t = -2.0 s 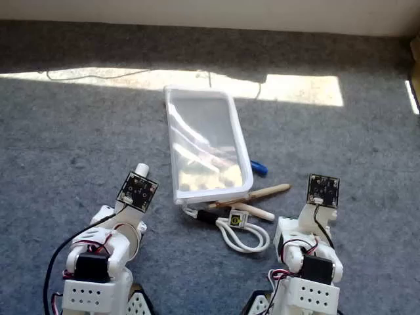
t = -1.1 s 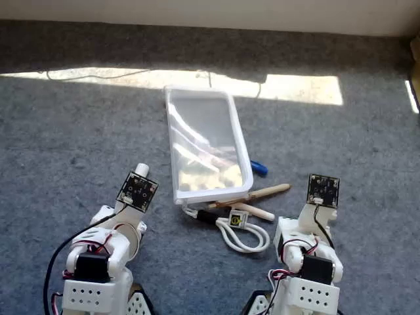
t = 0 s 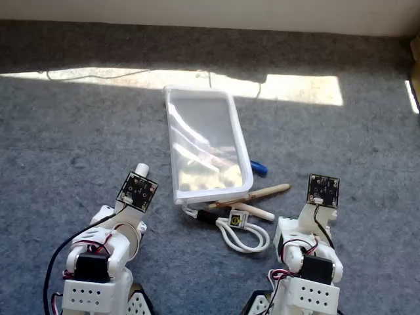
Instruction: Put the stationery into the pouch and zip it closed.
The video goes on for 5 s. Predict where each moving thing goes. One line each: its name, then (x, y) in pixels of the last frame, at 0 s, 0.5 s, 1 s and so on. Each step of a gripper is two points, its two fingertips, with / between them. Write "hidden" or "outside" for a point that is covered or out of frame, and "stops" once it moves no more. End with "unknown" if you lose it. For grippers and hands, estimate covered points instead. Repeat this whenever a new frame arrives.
tan wooden pen: (249, 196) (249, 196) (249, 196) (249, 196) (249, 196) (249, 196) (249, 196) (249, 196) (249, 192) (247, 186) (247, 184)
left gripper: (127, 206)/(134, 209) (127, 206)/(134, 209) (125, 206)/(131, 208) (111, 205)/(118, 207) (97, 205)/(109, 207) (94, 205)/(115, 209) (94, 205)/(124, 211) stops
right gripper: (303, 210)/(310, 211) (303, 210)/(310, 211) (303, 210)/(311, 211) (304, 210)/(311, 211) (283, 194)/(291, 192) (241, 200)/(256, 190) (205, 213)/(224, 197) (197, 218)/(216, 203) (199, 218)/(215, 205) (201, 215)/(211, 206) (201, 213)/(210, 206)

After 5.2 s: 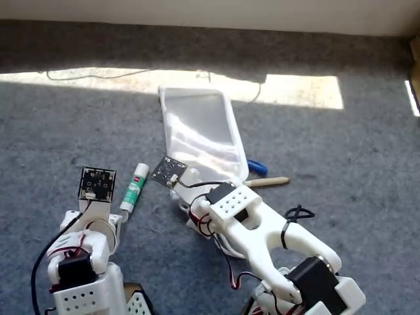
translucent white zipper pouch: (202, 142) (202, 142) (202, 140) (202, 139) (202, 138) (198, 138) (189, 140) (189, 141) (188, 142) (191, 144) (196, 148)
left gripper: (94, 205)/(125, 212) (89, 205)/(140, 207) (105, 196)/(165, 207) (110, 189)/(169, 199) (116, 182)/(173, 190) (122, 177)/(166, 182) (129, 173)/(142, 175) (128, 173)/(140, 175) (127, 173)/(139, 175) (125, 170)/(143, 177) (124, 163)/(155, 183)
right gripper: (201, 213)/(209, 206) (199, 211)/(207, 205) (190, 195)/(198, 189) (191, 195)/(198, 190) (191, 196)/(199, 190) (193, 197)/(201, 191) (197, 200)/(205, 194) (211, 195)/(219, 190) (226, 191)/(234, 185) (234, 190)/(242, 184) (233, 195)/(242, 189)

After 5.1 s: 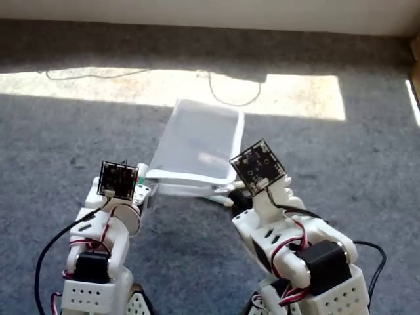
translucent white zipper pouch: (198, 148) (180, 148) (163, 147) (148, 147) (141, 150) (134, 152) (130, 153) stops
white rectangular eraser: (215, 163) (215, 163) (215, 163) (215, 163) (215, 163) (215, 163) (215, 163) (215, 163) (217, 163) (223, 164) (228, 166)
left gripper: (123, 162)/(157, 184) (114, 161)/(139, 177) (106, 161)/(121, 171) (97, 160)/(105, 165) (91, 161)/(99, 165) (85, 161)/(92, 164) (81, 161)/(89, 164) stops
right gripper: (233, 196)/(241, 190) (236, 196)/(250, 188) (239, 196)/(258, 185) (239, 194)/(263, 181) (232, 181)/(256, 168) (224, 168)/(249, 156) (216, 158)/(240, 146) (207, 153)/(230, 141) (204, 153)/(225, 140) (208, 154)/(223, 144) (211, 151)/(219, 145)

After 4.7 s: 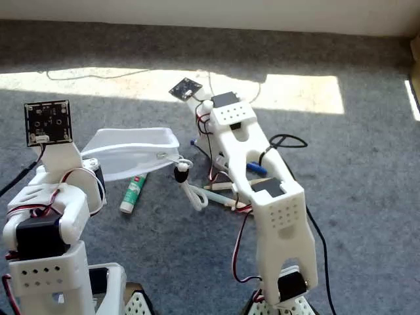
translucent white zipper pouch: (130, 153) (130, 153) (130, 153) (142, 149) (148, 133) (146, 128) stops
blue and black marker: (229, 157) (229, 159) (240, 148) (251, 123) (253, 105) (250, 110) (210, 99) (170, 89) (146, 91) (164, 127) (190, 165)
left gripper: (81, 161)/(89, 164) (81, 161)/(89, 164) (81, 161)/(89, 164) (93, 152)/(99, 156) (99, 131)/(104, 136) (98, 126)/(103, 131) stops
right gripper: (211, 153)/(221, 146) (211, 150)/(217, 144) (220, 136)/(226, 131) (230, 107)/(237, 102) (236, 84)/(244, 80) (234, 81)/(242, 77) (194, 74)/(204, 70) (155, 68)/(166, 63) (131, 72)/(143, 67) (149, 108)/(160, 103) (173, 145)/(186, 139)

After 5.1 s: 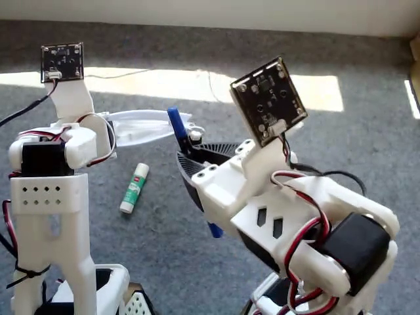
translucent white zipper pouch: (146, 128) (146, 128) (146, 128) (146, 128) (146, 128) (146, 128) (145, 128) (143, 128) (137, 127) (130, 125) (130, 125)
blue and black marker: (195, 173) (167, 137) (138, 102) (135, 105) (145, 118) (144, 130) (142, 132) (140, 132) (135, 130) (130, 129) (130, 129)
left gripper: (98, 126)/(103, 131) (98, 126)/(103, 131) (98, 126)/(103, 131) (98, 126)/(103, 131) (98, 126)/(103, 131) (98, 126)/(103, 131) (96, 126)/(102, 131) (94, 126)/(99, 131) (87, 127)/(93, 132) (81, 127)/(86, 133) (81, 127)/(86, 133)
right gripper: (178, 152)/(191, 146) (152, 120)/(164, 114) (125, 88)/(137, 82) (123, 100)/(134, 94) (133, 109)/(147, 97) (146, 112)/(167, 95) (186, 125)/(209, 110) (223, 139)/(247, 128) (219, 149)/(243, 137) (215, 159)/(240, 147) (216, 169)/(238, 156)

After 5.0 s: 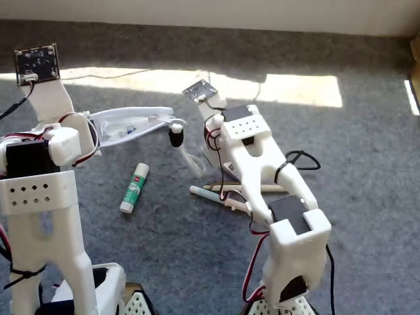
white rectangular eraser: (232, 169) (232, 169) (232, 170) (230, 169) (224, 150) (202, 136) (158, 115) (130, 110) (125, 116) (117, 120) (118, 127)
right gripper: (216, 169)/(238, 156) (218, 171)/(238, 158) (220, 169)/(234, 159) (218, 166)/(230, 157) (210, 145)/(223, 136) (187, 132)/(201, 122) (140, 108)/(155, 97) (111, 101)/(126, 89) (111, 111)/(125, 99) (106, 116)/(119, 105) (106, 118)/(122, 104)

